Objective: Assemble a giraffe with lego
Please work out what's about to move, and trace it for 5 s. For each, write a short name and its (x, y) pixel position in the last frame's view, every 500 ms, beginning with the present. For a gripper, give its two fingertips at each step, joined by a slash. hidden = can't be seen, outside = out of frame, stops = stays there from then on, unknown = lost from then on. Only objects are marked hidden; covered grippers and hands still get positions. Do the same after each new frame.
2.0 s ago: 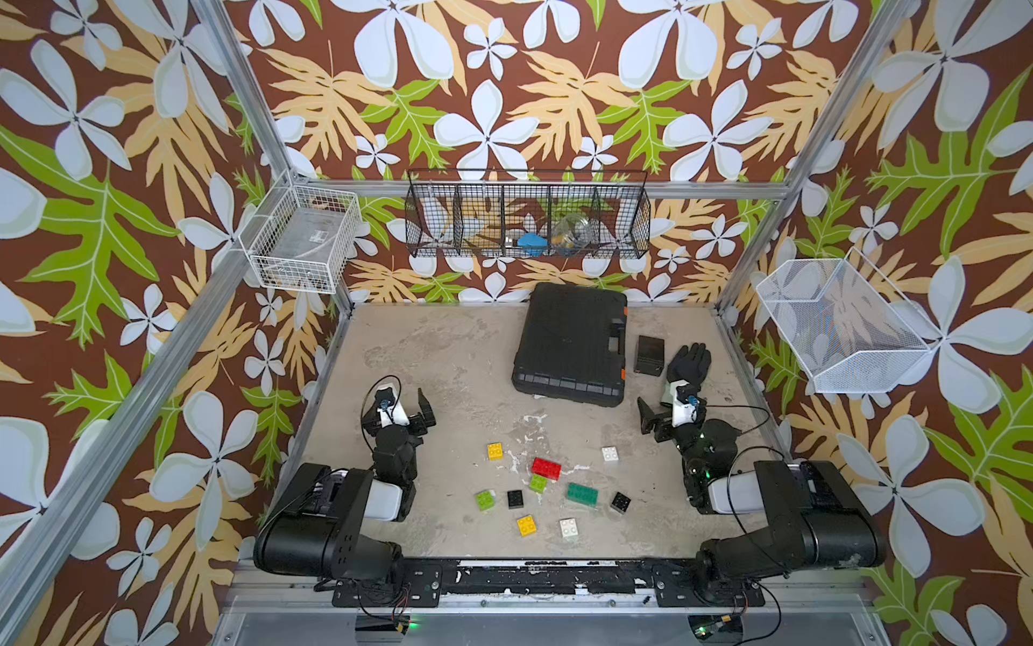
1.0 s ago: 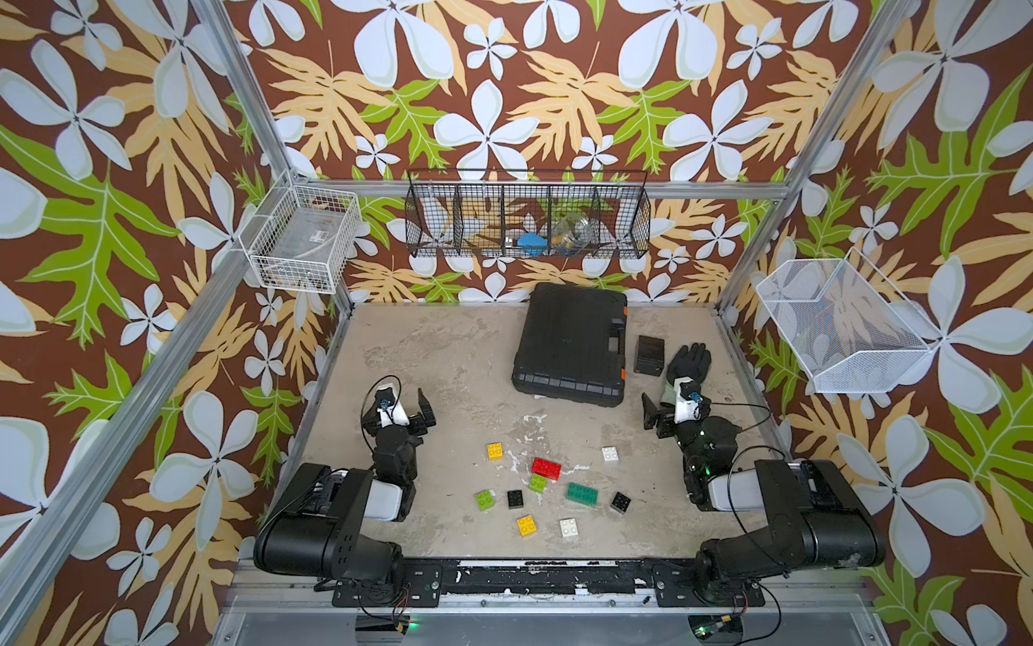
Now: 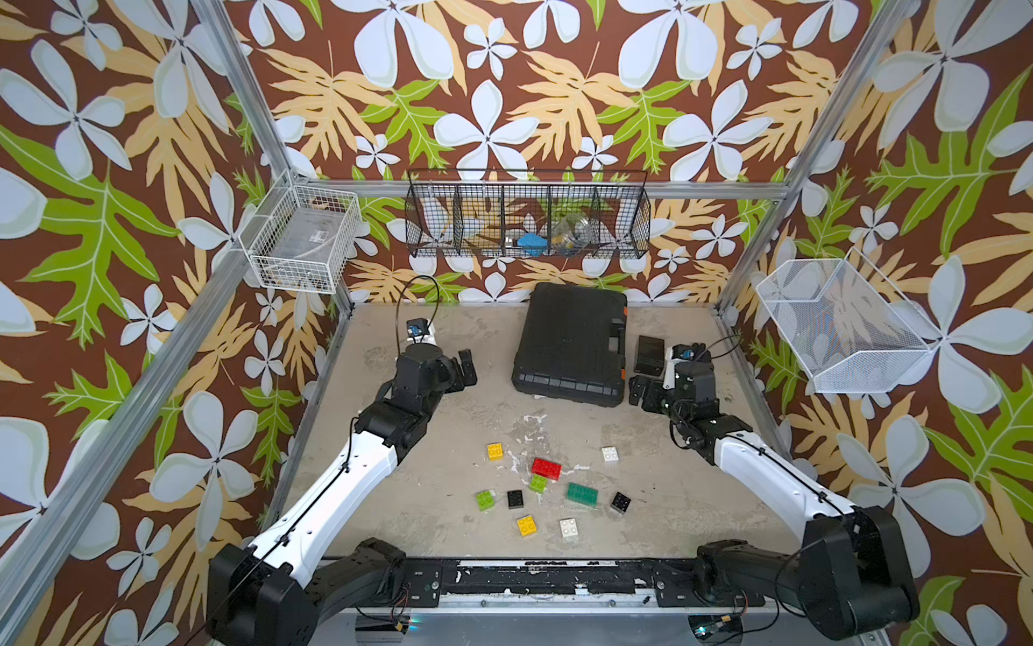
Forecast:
robot's left gripper: (428, 361)/(471, 354) (471, 435)/(511, 428) (478, 450)/(507, 444) (481, 455)/(508, 449) (489, 451)/(503, 448) (482, 457)/(496, 452) (467, 500)/(482, 494) (480, 496)/(494, 490) stops
robot's right gripper: (632, 380)/(669, 387) (618, 425)/(656, 428) (604, 436)/(640, 438) (603, 436)/(639, 438) stops

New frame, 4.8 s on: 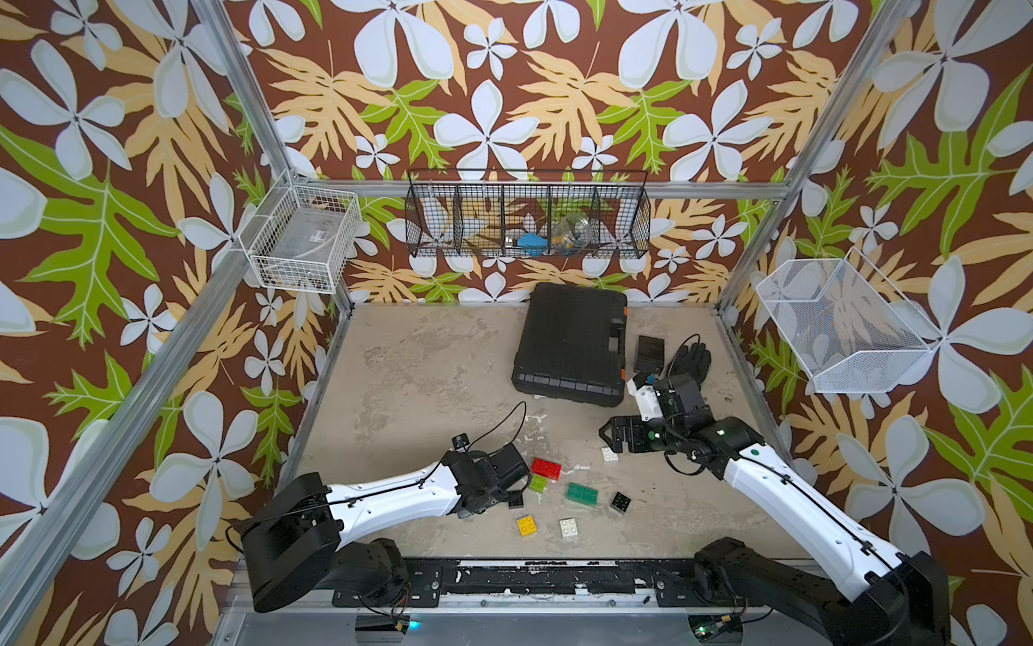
robot's left gripper: (476, 496)/(490, 490) (477, 495)/(490, 489) (478, 494)/(492, 487) (477, 504)/(491, 497) (478, 504)/(492, 496) (479, 503)/(493, 496) (481, 509)/(495, 501) (483, 512)/(496, 504) (486, 518)/(500, 510) (483, 513)/(497, 505) (488, 509)/(503, 503)

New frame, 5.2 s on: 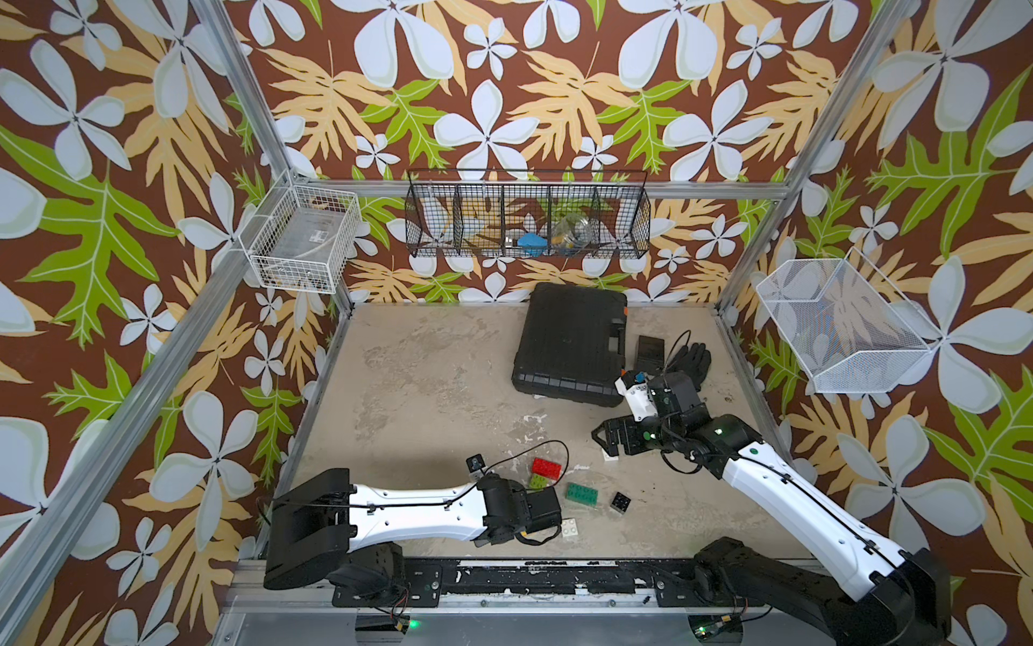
robot's left gripper: (487, 518)/(502, 511) (486, 522)/(500, 513) (484, 519)/(497, 510) (484, 518)/(498, 509) (485, 519)/(499, 511) (486, 523)/(500, 514) (484, 525)/(498, 518) (487, 535)/(502, 527) (485, 535)/(499, 526) (463, 494)/(477, 486) (467, 483)/(481, 478)
robot's right gripper: (593, 434)/(627, 427) (590, 437)/(624, 428) (590, 436)/(624, 427) (590, 437)/(624, 428) (589, 435)/(623, 426) (588, 436)/(622, 426) (588, 435)/(622, 426) (589, 435)/(624, 426) (591, 435)/(625, 425) (594, 444)/(628, 436) (599, 452)/(635, 451)

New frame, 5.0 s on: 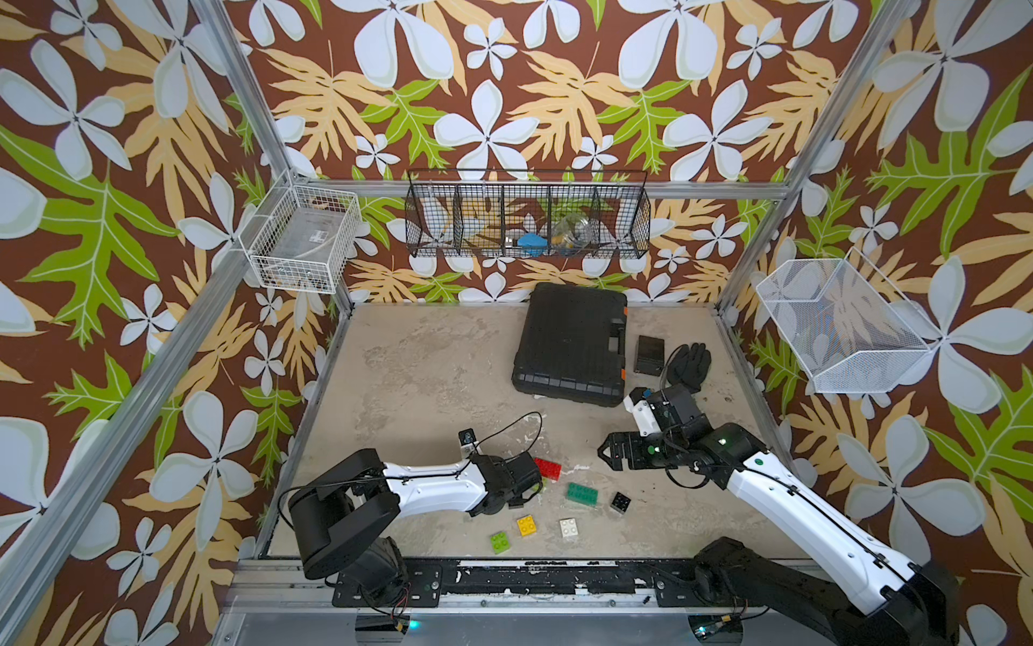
robot's left gripper: (467, 483)/(481, 478) (461, 479)/(501, 463) (482, 537)/(522, 523) (484, 551)/(515, 534) (488, 549)/(508, 537) (496, 522)/(509, 515) (474, 475)/(488, 471) (468, 480)/(482, 476) (469, 481)/(483, 478) (468, 485)/(482, 480) (464, 489)/(477, 482)
robot's right gripper: (599, 452)/(635, 451) (604, 444)/(642, 445) (608, 440)/(645, 440) (602, 441)/(637, 435) (604, 439)/(640, 433) stops

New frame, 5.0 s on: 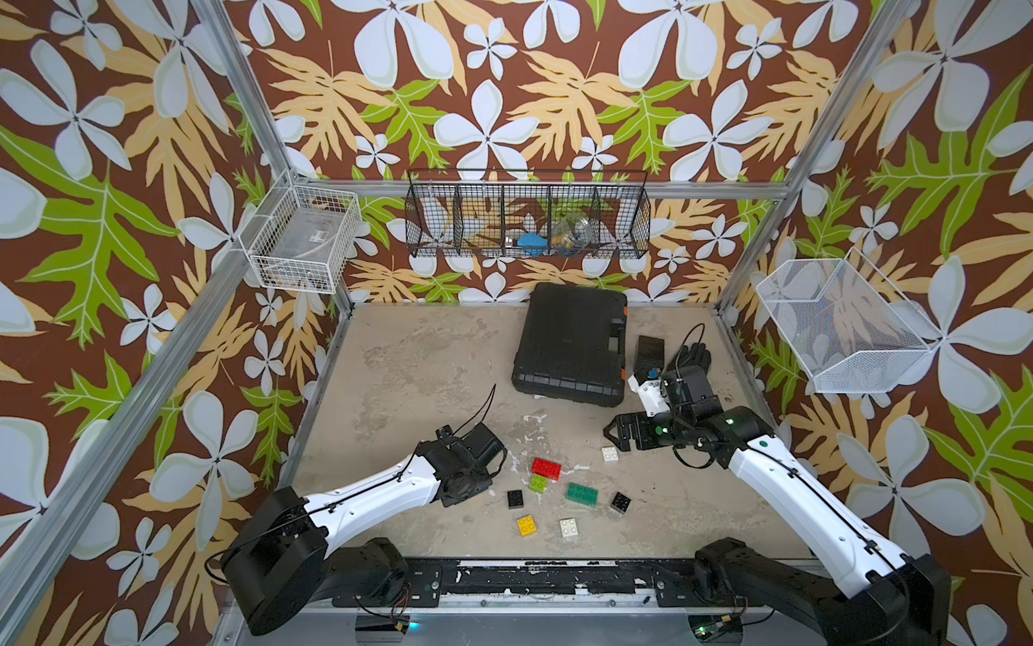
white square lego brick: (610, 454) (610, 454) (610, 454) hidden hidden hidden hidden hidden (626, 495) (624, 499) (623, 504)
robot's left gripper: (464, 489)/(477, 482) (471, 478)/(484, 471) (464, 462)/(484, 456) (452, 458)/(488, 449) (468, 454)/(503, 447) (473, 454)/(507, 448) (471, 457)/(504, 450) (466, 455)/(499, 449) (459, 453)/(493, 447) stops
robot's right gripper: (605, 432)/(639, 427) (606, 430)/(641, 425) (611, 424)/(647, 421) (594, 458)/(631, 455) (591, 458)/(627, 456) (595, 457)/(624, 455) (603, 455)/(611, 454) (619, 453)/(632, 455) (621, 493)/(634, 499) (615, 489)/(629, 495) (620, 500)/(633, 507)

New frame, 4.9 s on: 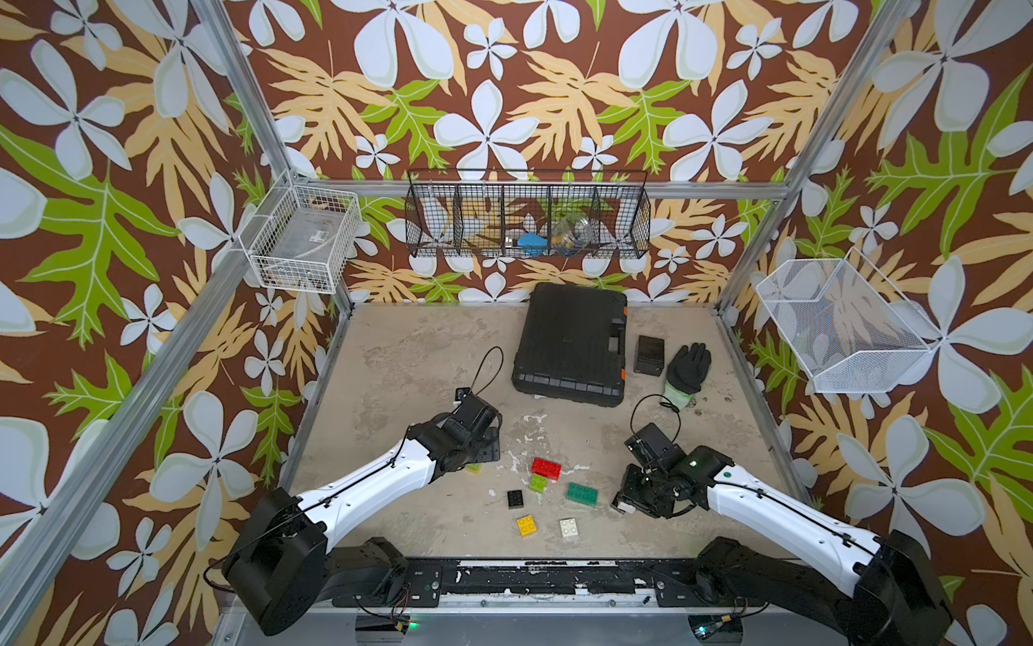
white square lego brick: (625, 505) (617, 501) hidden hidden hidden hidden hidden hidden hidden (609, 475) (609, 475)
black square lego brick: (620, 502) (610, 494) (600, 484) (600, 484) (600, 484) hidden hidden hidden hidden (607, 475) (607, 475)
robot's left gripper: (459, 445)/(494, 442) (459, 445)/(493, 444) (455, 448)/(489, 447) (452, 451)/(487, 449) (454, 452)/(488, 451) (454, 453)/(489, 451) (454, 453)/(489, 451) (454, 452)/(489, 450) (455, 441)/(495, 438) (486, 446)/(528, 450) (522, 459)/(563, 466)
robot's right gripper: (619, 497)/(632, 504) (609, 491)/(621, 498) (600, 470)/(613, 474) (600, 480)/(614, 481) (598, 482)/(612, 483) (594, 479)/(608, 480) (593, 482)/(606, 483) (582, 464)/(595, 464) (587, 463)/(614, 461) (602, 462)/(638, 463) (617, 475)/(655, 479)

